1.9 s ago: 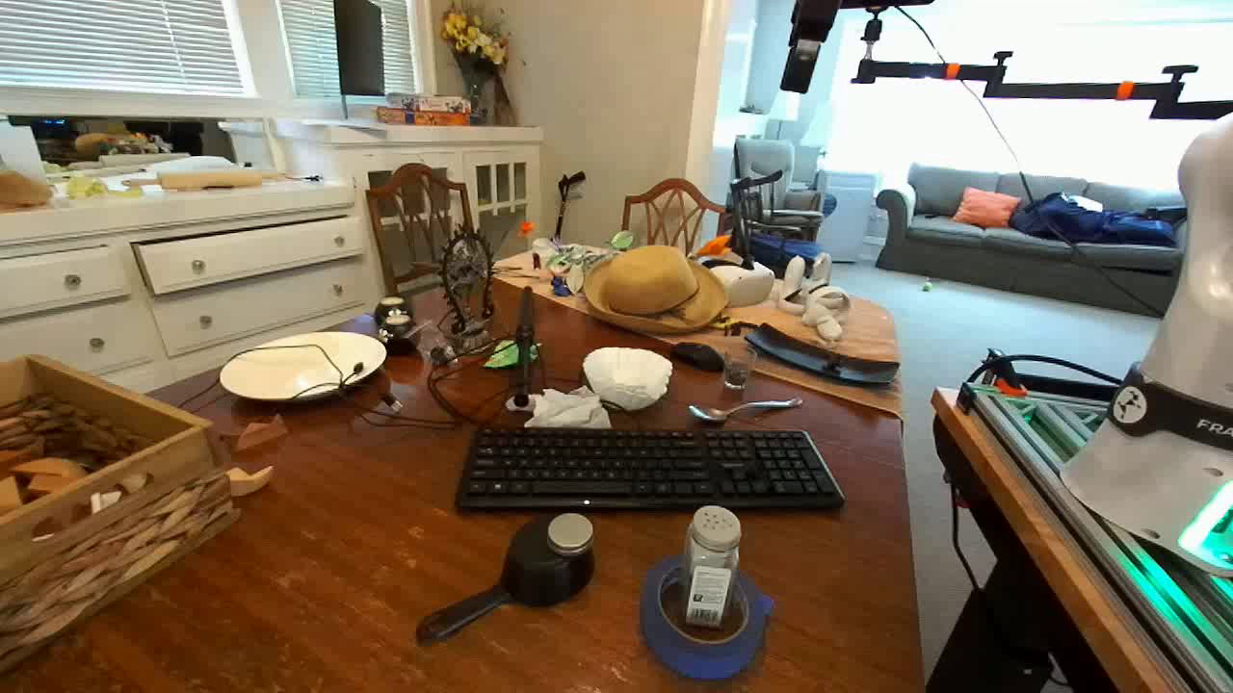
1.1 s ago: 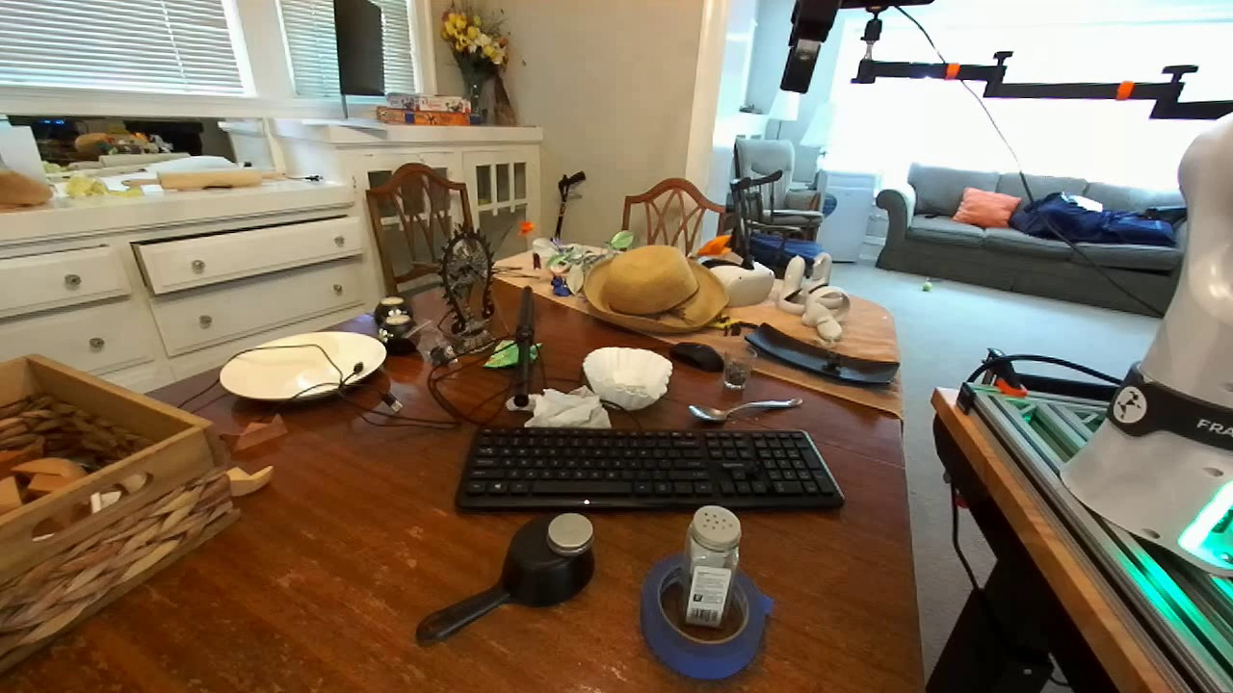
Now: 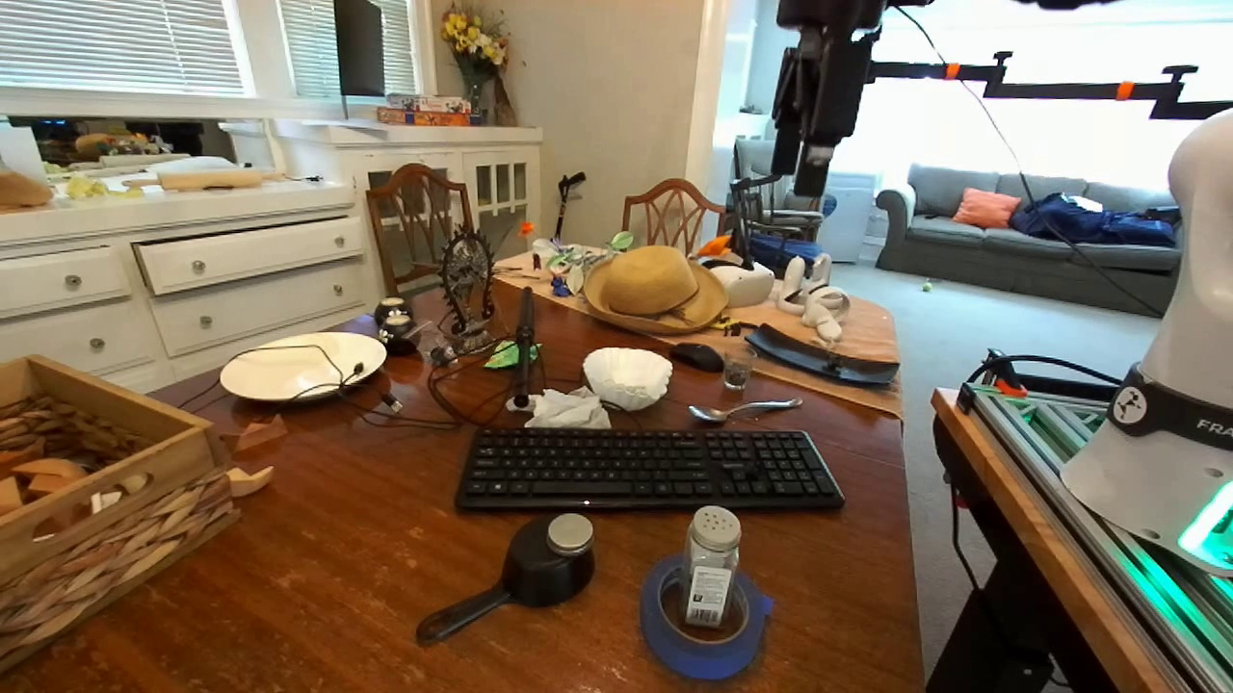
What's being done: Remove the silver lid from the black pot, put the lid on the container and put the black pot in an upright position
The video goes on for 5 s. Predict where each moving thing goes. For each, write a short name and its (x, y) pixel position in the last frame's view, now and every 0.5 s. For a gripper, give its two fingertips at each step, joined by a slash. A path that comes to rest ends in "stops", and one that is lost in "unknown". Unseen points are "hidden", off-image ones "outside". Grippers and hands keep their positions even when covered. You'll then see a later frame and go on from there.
silver lid: (570, 533) (570, 533) (570, 533) (570, 533) (570, 533) (570, 533) (570, 533) (570, 533) (572, 532) (584, 512) (597, 489)
gripper: (780, 173)/(804, 194) (750, 291)/(780, 335) (732, 315)/(759, 365) (690, 367)/(702, 421) (616, 474)/(610, 543) (553, 494)/(530, 565) (547, 498)/(520, 568) (563, 503)/(535, 572) (578, 505)/(556, 557) (581, 518)/(567, 551) (593, 477)/(584, 510)

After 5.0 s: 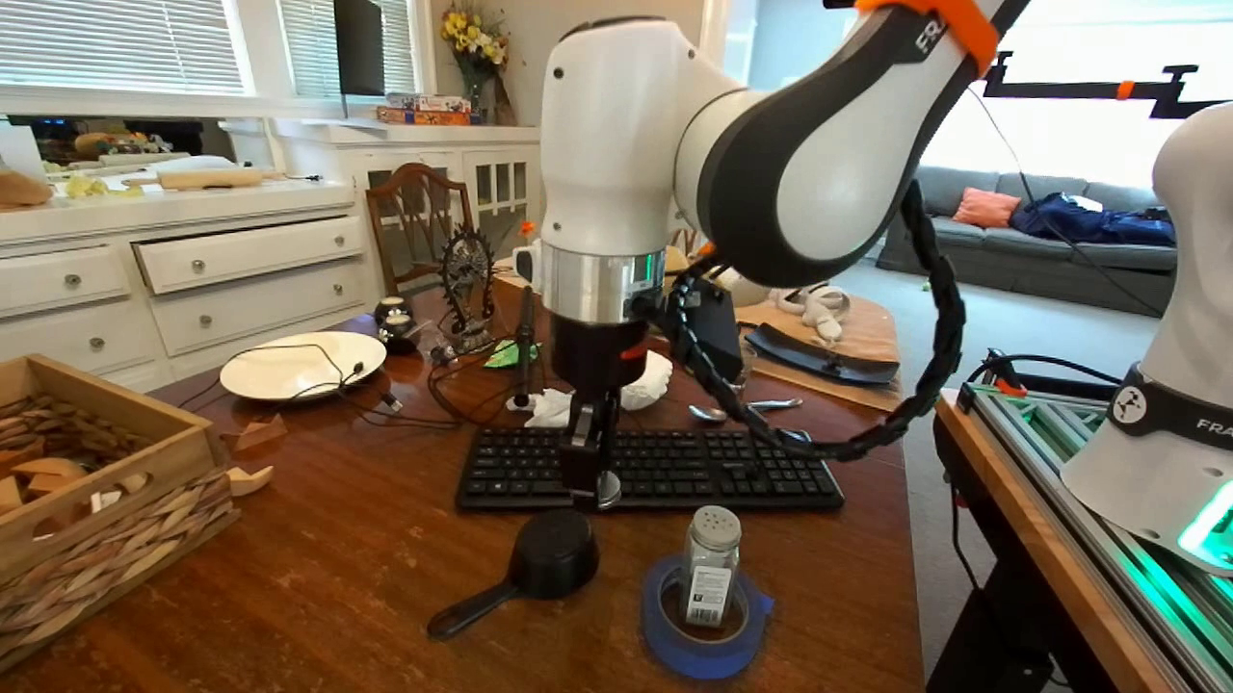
silver lid: (597, 489) (623, 461) (661, 455) (702, 478) (711, 497) (721, 516) (721, 523) stops
gripper: (593, 477)/(584, 510) (629, 423)/(630, 451) (647, 447)/(656, 481) (702, 450)/(718, 485) (733, 476)/(754, 514) (714, 496)/(733, 536) (713, 506)/(731, 546) (700, 500)/(715, 540) stops

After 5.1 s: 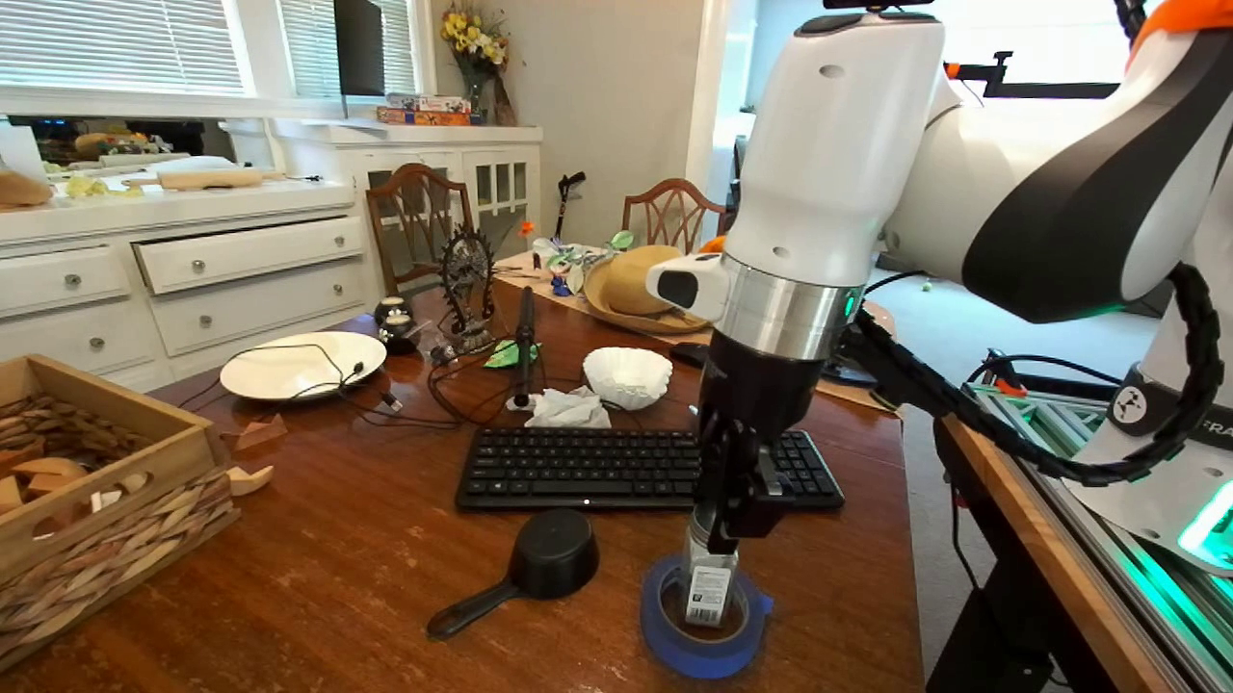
gripper: (703, 506)/(718, 547) (704, 506)/(718, 546) (707, 502)/(718, 541) (713, 487)/(736, 557) (691, 460)/(710, 536) (606, 455)/(600, 527) (593, 470)/(584, 544) (538, 476)/(533, 550) (473, 541)/(496, 618) (465, 546)/(492, 614) (473, 571)/(484, 599)

